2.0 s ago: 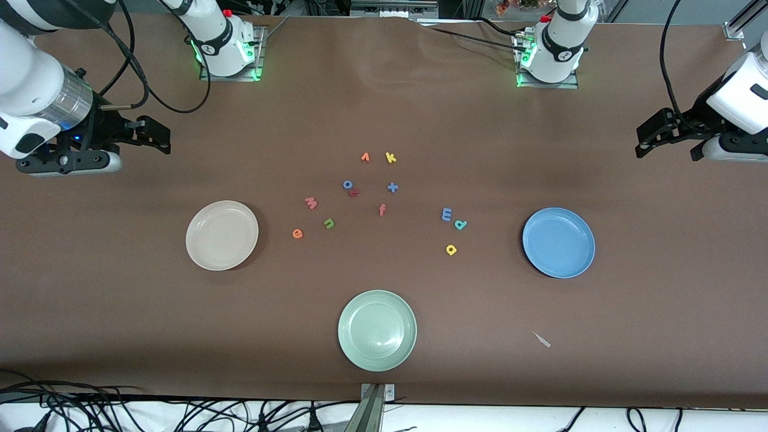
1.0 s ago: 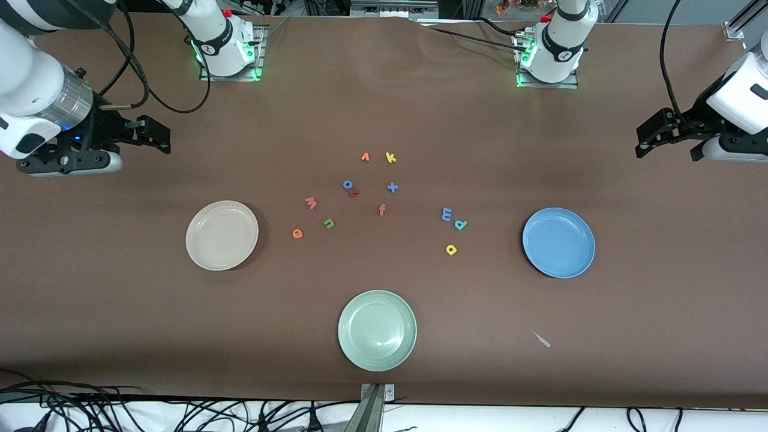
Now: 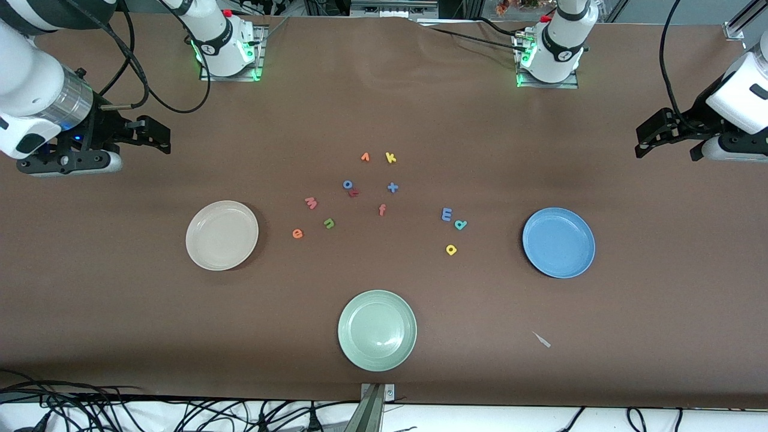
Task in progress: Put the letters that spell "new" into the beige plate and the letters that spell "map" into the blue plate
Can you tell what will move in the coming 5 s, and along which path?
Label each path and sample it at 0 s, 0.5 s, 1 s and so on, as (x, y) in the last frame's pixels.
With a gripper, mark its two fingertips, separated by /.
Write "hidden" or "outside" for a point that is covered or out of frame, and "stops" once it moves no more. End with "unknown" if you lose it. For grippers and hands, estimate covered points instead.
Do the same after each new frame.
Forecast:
robot's left gripper: (638, 153)/(689, 156) (638, 153)/(689, 156) (638, 153)/(689, 156) (638, 153)/(689, 156) (636, 154)/(686, 157) (606, 177)/(652, 181) (567, 205)/(606, 194) (508, 229)/(533, 205) (465, 234)/(483, 207) (447, 229)/(459, 204) (445, 228)/(454, 203)
robot's right gripper: (121, 153)/(167, 150) (121, 153)/(167, 150) (121, 153)/(167, 150) (121, 153)/(167, 150) (121, 153)/(168, 150) (146, 175)/(189, 171) (217, 206)/(255, 204) (257, 222)/(291, 222) (273, 233)/(305, 232) (283, 234)/(313, 233) (288, 236)/(309, 234)

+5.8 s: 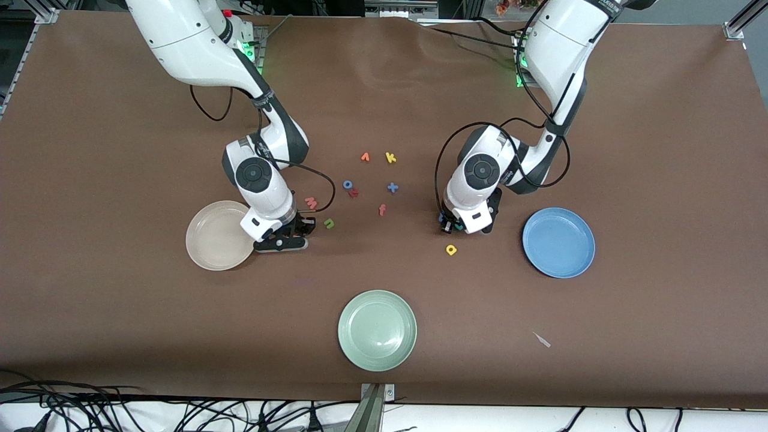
blue letter m: (445, 216) (477, 217) (497, 218) hidden hidden hidden hidden (548, 224) (548, 224) (548, 224) hidden
robot's left gripper: (443, 223)/(447, 211) (458, 222)/(463, 210) (517, 226)/(526, 216) (542, 227)/(554, 219) (539, 233)/(560, 219) (519, 218)/(554, 220) (462, 208)/(493, 220) (451, 217)/(476, 231) (452, 219)/(466, 227) (465, 224)/(474, 229) (529, 232)/(538, 238)
robot's right gripper: (293, 237)/(302, 236) (266, 245)/(276, 244) (222, 241)/(233, 239) (230, 236)/(258, 231) (287, 221)/(318, 219) (311, 215)/(341, 215) (315, 218)/(341, 218) (319, 221)/(340, 220) (324, 222)/(336, 221) (325, 222)/(335, 222) (296, 231)/(306, 229)

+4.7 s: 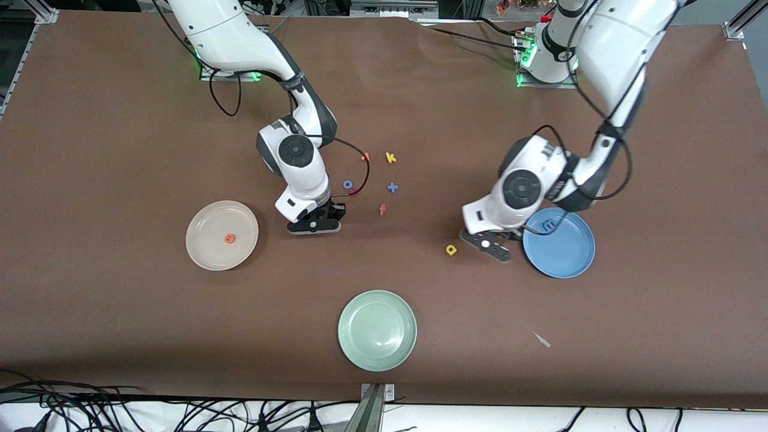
yellow letter a: (451, 250) (451, 250) (451, 250) (451, 250) (451, 250) hidden hidden hidden (473, 252) hidden hidden
robot's left gripper: (486, 227)/(495, 232) (547, 237)/(557, 243) (542, 242)/(552, 248) (526, 239)/(552, 255) (493, 242)/(521, 251) (455, 235)/(485, 247) (441, 242)/(469, 256) (438, 240)/(456, 250) (453, 245)/(461, 249) (515, 243)/(525, 247) (567, 243)/(576, 247)
robot's right gripper: (320, 225)/(329, 224) (274, 234)/(285, 232) (227, 226)/(240, 223) (243, 219)/(269, 215) (288, 205)/(317, 198) (296, 201)/(323, 191) (297, 201)/(323, 190) (299, 204)/(323, 193) (304, 204)/(321, 197) (307, 205)/(315, 201) (273, 214)/(281, 210)

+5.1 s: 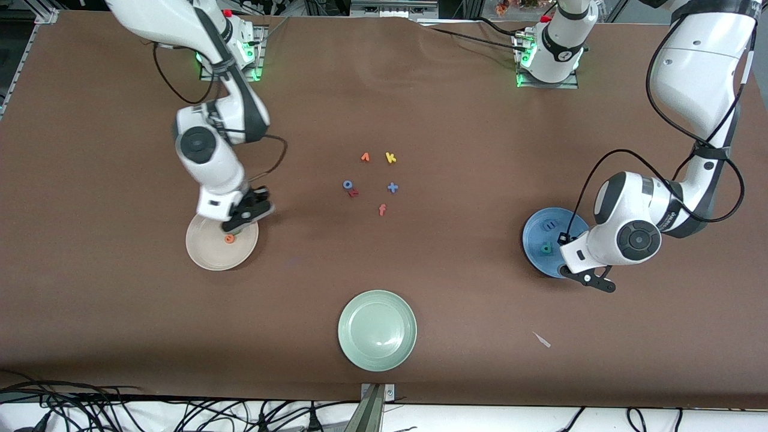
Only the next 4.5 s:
robot's left gripper: (569, 246)/(579, 249) (560, 244)/(587, 254) (567, 219)/(608, 232) (614, 182)/(664, 191) (626, 171)/(677, 174) (629, 150)/(677, 152) stops
robot's right gripper: (249, 218)/(258, 214) (204, 221)/(219, 214) (191, 225)/(216, 213) (175, 228)/(204, 220) (170, 206)/(204, 198) (120, 159)/(158, 152) (119, 147)/(158, 140) (112, 145)/(158, 137) stops

